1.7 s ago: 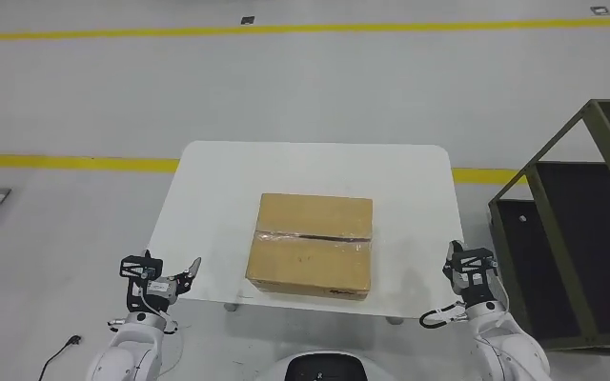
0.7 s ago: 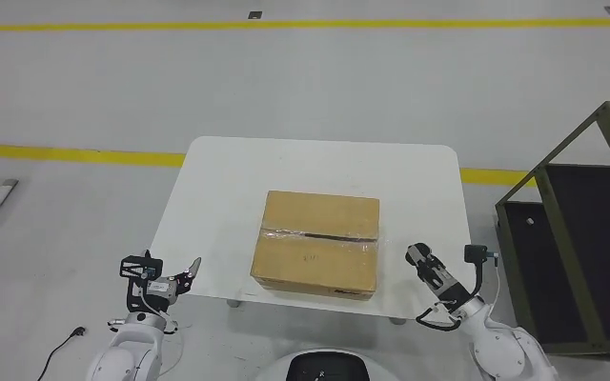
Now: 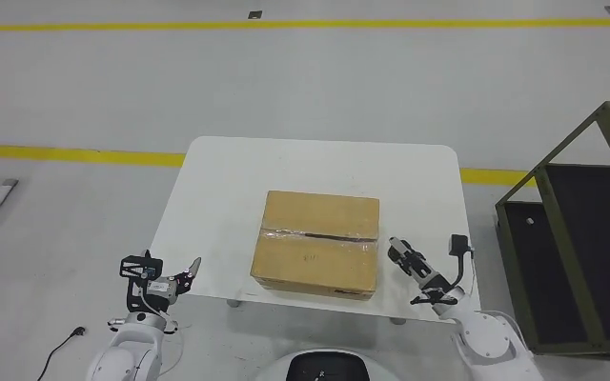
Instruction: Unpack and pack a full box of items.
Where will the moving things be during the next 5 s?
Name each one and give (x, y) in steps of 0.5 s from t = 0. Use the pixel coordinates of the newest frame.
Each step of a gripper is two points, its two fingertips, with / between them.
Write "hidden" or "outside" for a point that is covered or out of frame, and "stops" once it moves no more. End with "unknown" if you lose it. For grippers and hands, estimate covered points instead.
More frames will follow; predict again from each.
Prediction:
clear packing tape strip: (319, 236) (319, 236) (321, 236) (322, 235) (315, 231) (307, 226) (301, 223) (297, 220) (292, 217) (287, 215) (281, 214)
robot's left gripper: (143, 253)/(203, 261) (143, 253)/(203, 261) (143, 253)/(203, 261) (143, 253)/(203, 261) (143, 253)/(203, 261) (143, 253)/(203, 261) (162, 245)/(219, 255) (178, 240)/(233, 253) (209, 241)/(260, 261) (226, 240)/(275, 264) (250, 231)/(299, 255)
robot's right gripper: (390, 239)/(392, 246) (377, 244)/(377, 244) (373, 233)/(374, 233) (374, 233)/(374, 233) (365, 216)/(365, 216) (324, 206)/(324, 206) (323, 200)/(323, 199) (323, 195)/(323, 195) (310, 190)/(311, 190) (286, 189)/(286, 188) (281, 188)/(281, 188)

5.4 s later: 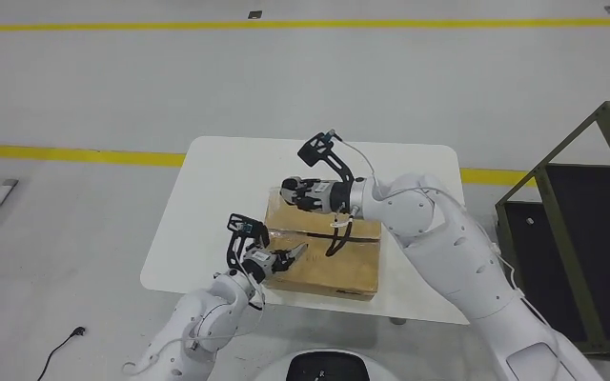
clear packing tape strip: (275, 212) (273, 212) (271, 211) (257, 215) (251, 217) (250, 219) (249, 221) (250, 222) (251, 225) (252, 232) (251, 234)
robot's left gripper: (263, 230)/(309, 247) (257, 218)/(302, 231) (277, 214)/(278, 214) (256, 206)/(257, 206) (226, 209)/(250, 206) (209, 219)/(248, 211) (210, 221)/(247, 212) (217, 226)/(251, 218) (227, 233)/(254, 223) (232, 249)/(260, 244) (226, 247)/(253, 242)
robot's right gripper: (280, 194)/(280, 194) (278, 198)/(278, 197) (278, 199)/(278, 198) (275, 200)/(303, 182) (293, 206)/(311, 198) (296, 214)/(297, 214) (279, 223)/(279, 223) (273, 223)/(273, 223) (271, 223)/(271, 223) stops

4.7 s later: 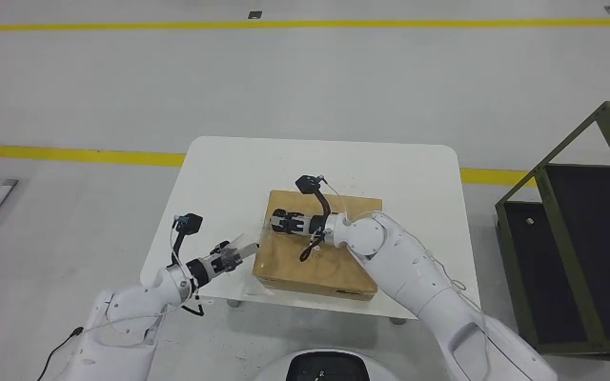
clear packing tape strip: (253, 235) (251, 232) (245, 231) (246, 233) (248, 238) (251, 244) (254, 251) (252, 246) (250, 242) stops
robot's left gripper: (231, 250)/(259, 246) (226, 245)/(255, 240) (226, 245)/(254, 239) (226, 248)/(255, 247) (216, 232)/(238, 218) (233, 243)/(244, 219) (217, 256)/(254, 268) (183, 230)/(233, 259) (190, 224)/(233, 255) (191, 225)/(234, 256) (201, 226)/(235, 262)
robot's right gripper: (269, 221)/(270, 220) (269, 212)/(269, 212) (260, 217)/(260, 217) (259, 218)/(260, 218) (257, 218)/(258, 218) (260, 220)/(260, 220) (260, 218)/(260, 218) (257, 218)/(257, 218) (254, 214)/(254, 214) (259, 209)/(259, 209) (253, 209)/(253, 209)

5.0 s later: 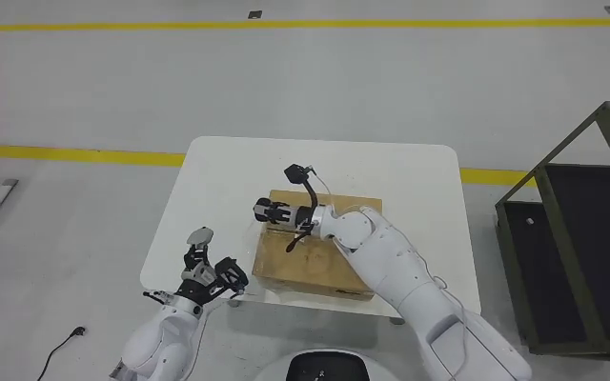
robot's left gripper: (201, 226)/(235, 262) (223, 231)/(248, 265) (233, 231)/(249, 262) (246, 238)/(252, 260) (256, 243)/(257, 256) (253, 246)/(253, 247) (245, 245)/(245, 246) (241, 245)/(242, 246) (241, 246)/(242, 246) (235, 253)/(245, 240) (232, 266)/(243, 237)
robot's right gripper: (253, 209)/(253, 209) (257, 199)/(266, 200) (287, 181)/(296, 182) (306, 192)/(312, 193) (305, 195)/(311, 196) (293, 206)/(297, 206) (290, 214)/(291, 214) (289, 218)/(289, 218) stops

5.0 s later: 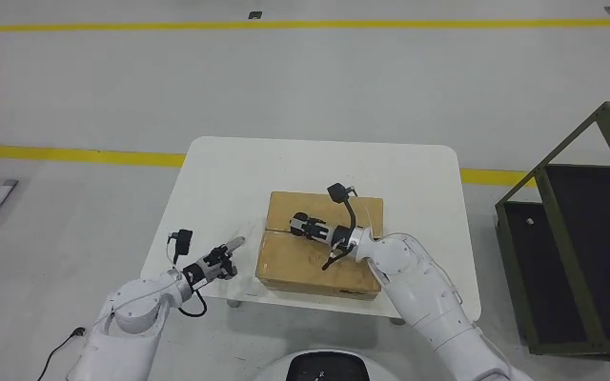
clear packing tape strip: (245, 242) (239, 241) (238, 240) (239, 243) (241, 246) (242, 251) (244, 258) stops
robot's left gripper: (232, 266)/(243, 237) (245, 280)/(230, 230) (248, 279)/(229, 227) (248, 282)/(230, 229) (250, 286)/(234, 231) (232, 297)/(226, 240) (221, 309)/(221, 251) (207, 304)/(211, 250) (246, 270)/(218, 221) (254, 249)/(215, 206) (264, 246)/(226, 199)
robot's right gripper: (289, 222)/(289, 222) (281, 217)/(281, 217) (263, 218)/(263, 218) (260, 221)/(260, 221) (259, 221)/(259, 221) (258, 221)/(259, 221) (258, 222)/(259, 222) (256, 221)/(256, 221) (254, 215)/(254, 215) (254, 200)/(273, 196) (346, 185)/(350, 184)

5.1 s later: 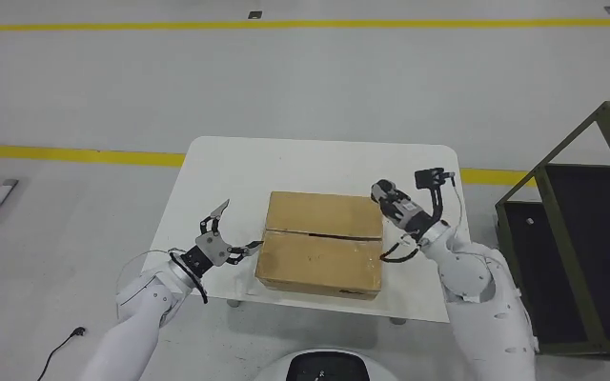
brown cardboard box: (320, 245) (320, 245) (313, 245) (306, 246) (304, 246) (304, 246) (303, 237) (310, 241) (312, 243) (313, 238) (315, 233)
robot's left gripper: (264, 246)/(226, 199) (264, 246)/(226, 199) (282, 250)/(251, 198) (296, 253)/(273, 200) (313, 251)/(297, 198) (311, 245)/(305, 195) (307, 222)/(306, 194) (317, 210)/(317, 210) (321, 217)/(321, 191) (329, 189)/(324, 140) (330, 185)/(330, 139)
robot's right gripper: (369, 187)/(370, 187) (384, 223)/(384, 223) (373, 217)/(373, 217) (385, 215)/(385, 215) (382, 217)/(382, 217) (384, 220)/(384, 220) (380, 217)/(380, 217) (373, 218)/(373, 218) (372, 213)/(375, 213) (380, 209)/(392, 208) (387, 210)/(393, 210)

